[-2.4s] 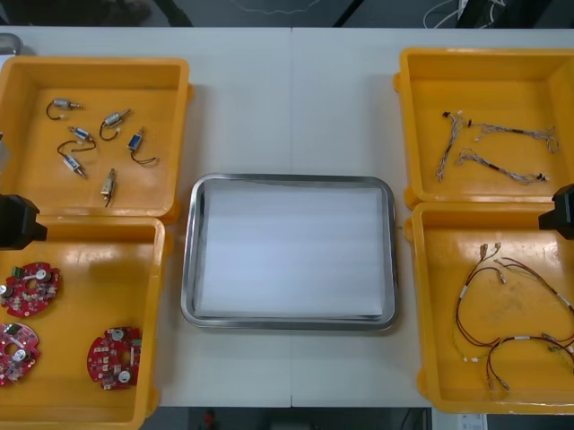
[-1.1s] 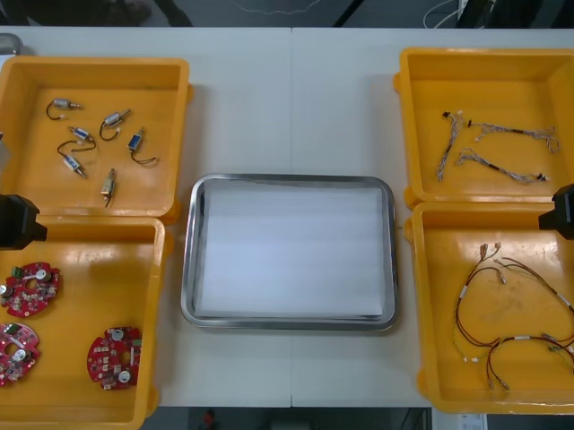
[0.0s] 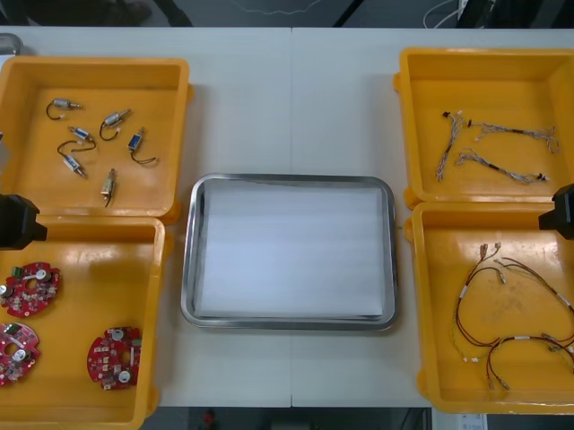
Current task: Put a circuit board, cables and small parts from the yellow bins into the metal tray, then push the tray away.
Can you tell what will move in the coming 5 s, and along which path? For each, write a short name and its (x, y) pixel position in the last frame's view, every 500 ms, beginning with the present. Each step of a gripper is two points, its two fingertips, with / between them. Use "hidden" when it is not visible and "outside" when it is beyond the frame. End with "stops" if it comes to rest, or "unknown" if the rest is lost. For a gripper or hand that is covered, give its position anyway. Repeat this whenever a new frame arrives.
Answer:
robot's left gripper: (42, 236)/(8, 237) (42, 236)/(8, 237) (43, 246)/(9, 248) (46, 257)/(12, 259) (43, 292)/(11, 293) (26, 332)/outside (33, 344)/(2, 338) (35, 355)/(5, 350) (49, 350)/(20, 345) (51, 353)/(22, 348) (41, 351)/(29, 349)
robot's right gripper: (540, 225)/(572, 227) (540, 225)/(572, 227) (540, 225)/(572, 227) (537, 230)/(567, 232) (548, 255)/outside (564, 281)/outside (547, 296)/outside (546, 305)/(572, 305) (544, 310)/(570, 311) (550, 307)/(565, 307) (556, 307)/(556, 307)

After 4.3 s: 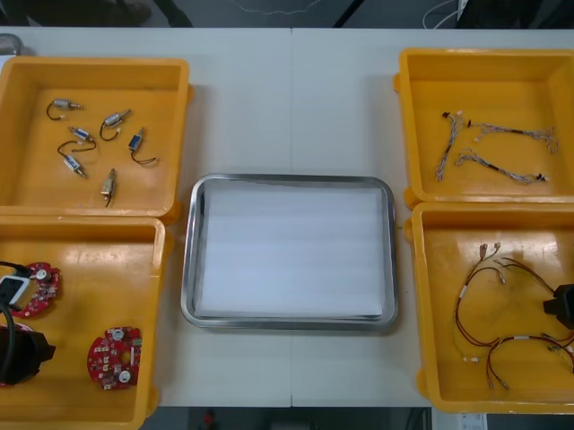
round red circuit board: (13, 353) (16, 352) (17, 338) (15, 315) (13, 292) (49, 257) (116, 242) (178, 254) hidden hidden (232, 283)
red, black and yellow wire harness: (547, 302) (548, 296) (548, 282) (548, 261) (547, 241) (538, 229) (535, 224) (536, 222) (535, 224) (533, 226) (531, 227)
robot's left gripper: (51, 350)/(22, 345) (50, 353)/(21, 348) (40, 351)/(31, 349) (26, 354)/(16, 351) (19, 316)/(9, 313) (63, 258)/(55, 252) (137, 248)/(129, 242) (206, 259)/(198, 253) (247, 277)/(238, 272) (254, 291)/(246, 286) (264, 297)/(240, 282)
robot's right gripper: (544, 307)/(570, 307) (556, 307)/(557, 307) outside outside outside (555, 237)/(555, 236) (559, 231)/(559, 231) (562, 229)/(563, 229) (557, 233)/(558, 233) stops

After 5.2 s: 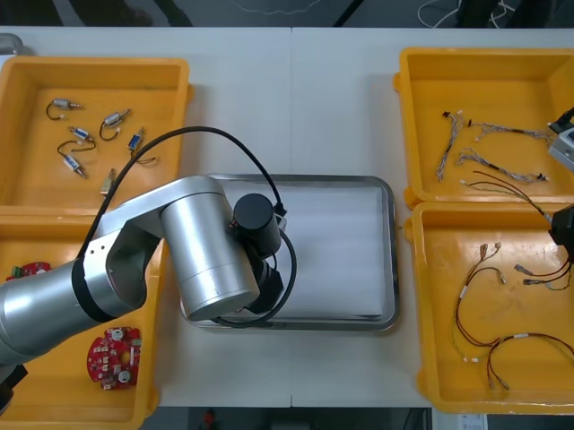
red, black and yellow wire harness: (530, 227) (484, 213) (395, 211) (348, 245) (326, 272) (318, 276) stops
robot's left gripper: (265, 295)/(239, 282) (237, 255)/(207, 244) (181, 190)/(147, 187) (102, 152)/(68, 159) (41, 137)/(6, 150) (37, 101)/(8, 116) (47, 86)/(20, 98) (74, 80)/(49, 92) (77, 85)/(53, 96) (80, 93)/(56, 104) (79, 91)/(55, 100)
robot's right gripper: (553, 236)/(554, 235) (506, 220)/(506, 220) (421, 209)/(421, 208) (368, 236)/(369, 236) (337, 267)/(337, 266) (329, 273)/(329, 271) (331, 285)/(331, 256) (357, 253)/(361, 223) (386, 196)/(399, 167) (470, 133)/(497, 109) (521, 122)/(557, 102)

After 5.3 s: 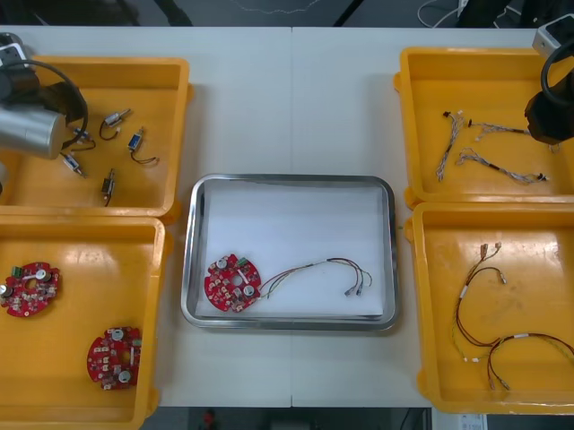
robot's left gripper: (77, 101)/(53, 110) (68, 110)/(62, 112) (69, 110)/(62, 112) (72, 105)/(65, 108) (53, 107)/(45, 110) (83, 134)/(75, 136) (144, 163)/(135, 163) (211, 203)/(203, 201) (228, 219)/(221, 217) (240, 223)/(215, 216) (240, 224)/(213, 215)
robot's right gripper: (534, 132)/(570, 117) (540, 125)/outside (551, 79)/outside (535, 63)/(553, 87) (523, 88)/(528, 114) (515, 109)/(517, 134) (497, 116)/(497, 141) (500, 122)/(499, 147) (504, 119)/(502, 143) (500, 117)/(498, 142) (491, 142)/(494, 165)

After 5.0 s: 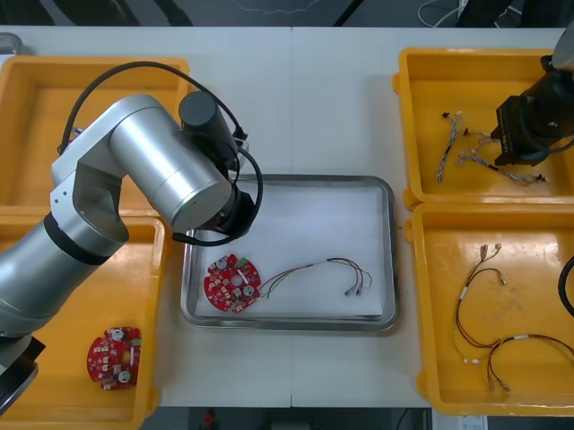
twisted grey cable bundle: (509, 140) (510, 141) (510, 141) (510, 141) (510, 141) (510, 141) (509, 143) (509, 144) (511, 142) (514, 123) (513, 99)
robot's left gripper: (240, 224)/(213, 215) (219, 187)/(189, 182) (153, 145)/(120, 147) (86, 125)/(53, 133) (74, 122)/(44, 133) (75, 141)/(48, 152) (75, 145)/(49, 158) (74, 155)/(49, 167) (78, 160)/(53, 169) (71, 163)/(62, 166) (71, 164)/(62, 167)
robot's right gripper: (491, 142)/(494, 165) (498, 131)/(503, 155) (502, 121)/(508, 145) (501, 120)/(505, 144) (495, 134)/(500, 158) (497, 134)/(502, 158) (496, 135)/(500, 158) (498, 148)/(498, 148) (506, 146)/(506, 146) (521, 122)/(521, 122) (525, 90)/(525, 91)

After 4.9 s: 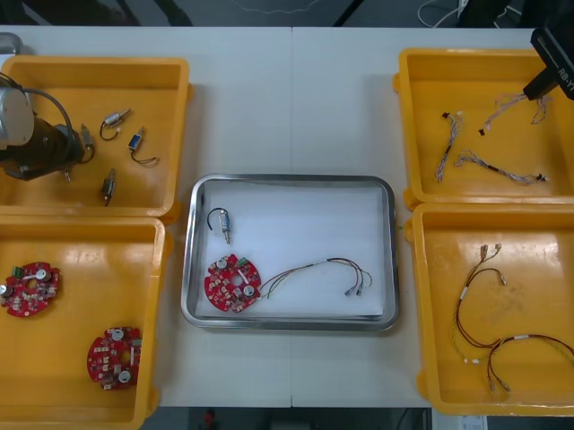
small silver and blue solenoid: (66, 162) (55, 152) (50, 143) (58, 138) (72, 138) (86, 138) (96, 138) (99, 139) stops
twisted grey cable bundle: (517, 108) (494, 78) (445, 99) (402, 110) (366, 146) (331, 183) (314, 214) (324, 232) (329, 237) stops
robot's left gripper: (71, 163)/(63, 166) (61, 150)/(52, 154) (55, 141)/(44, 144) (64, 133)/(53, 135) (89, 133)/(77, 133) (97, 132)/(86, 132) (104, 134)/(93, 135) (107, 136)/(96, 136) stops
robot's right gripper: (526, 102)/(526, 102) (514, 62)/(514, 63) (452, 90)/(452, 90) (405, 106)/(405, 106) (352, 150)/(352, 150) (322, 194)/(322, 193) (330, 209)/(330, 209) (333, 223)/(332, 212) (339, 231)/(336, 203) (356, 226)/(356, 197) (374, 230)/(375, 200)

